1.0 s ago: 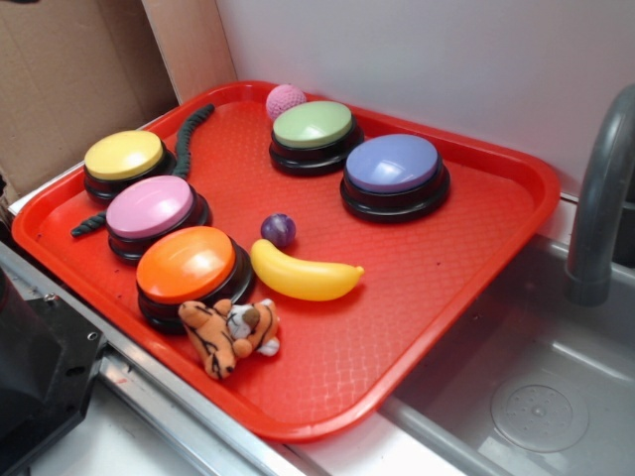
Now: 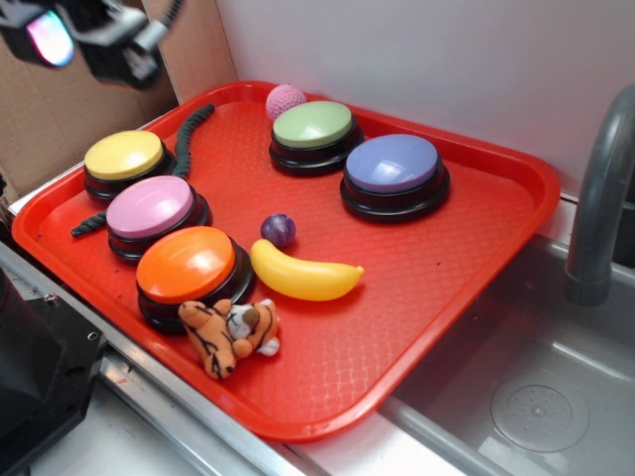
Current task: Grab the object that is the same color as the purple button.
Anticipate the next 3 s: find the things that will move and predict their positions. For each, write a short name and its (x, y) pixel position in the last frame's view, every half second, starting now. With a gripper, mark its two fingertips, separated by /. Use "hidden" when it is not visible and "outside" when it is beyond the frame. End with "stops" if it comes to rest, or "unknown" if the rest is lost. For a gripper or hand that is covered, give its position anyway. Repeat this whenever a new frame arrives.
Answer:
small purple ball: (278, 231) (277, 230) (276, 230) (275, 229) (258, 189) (237, 138) (224, 108)
yellow toy banana: (303, 275) (303, 274) (304, 274) (304, 274) (309, 272) (314, 271) (317, 270)
robot's right gripper: (72, 70)/(140, 86) (181, 151)/(254, 157) (242, 195)/(311, 201) (269, 234)/(336, 241) (273, 241)/(320, 247) (227, 199)/(270, 207) (225, 65)/(276, 71)

